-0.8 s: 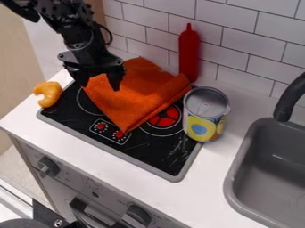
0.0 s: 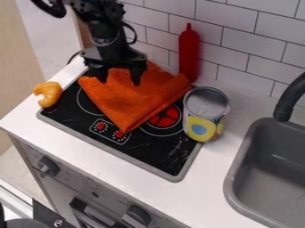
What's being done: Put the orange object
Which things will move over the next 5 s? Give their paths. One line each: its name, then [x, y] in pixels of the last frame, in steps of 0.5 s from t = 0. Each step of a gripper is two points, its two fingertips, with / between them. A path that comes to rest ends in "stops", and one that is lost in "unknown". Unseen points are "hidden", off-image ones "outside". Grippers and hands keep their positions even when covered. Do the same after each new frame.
orange cloth: [133, 93] [133, 93] [133, 93] [130, 97] [123, 108] [117, 120] [110, 132] [108, 136] stops
black robot gripper: [103, 83]/[137, 86] [122, 84]/[138, 85] [129, 90]/[136, 90] [127, 98]/[132, 99] [120, 111]/[124, 111] [112, 124]/[117, 125] [104, 137]/[109, 138] [101, 130]/[106, 131] [101, 109]/[107, 110] [101, 89]/[107, 89] [102, 76]/[107, 76]

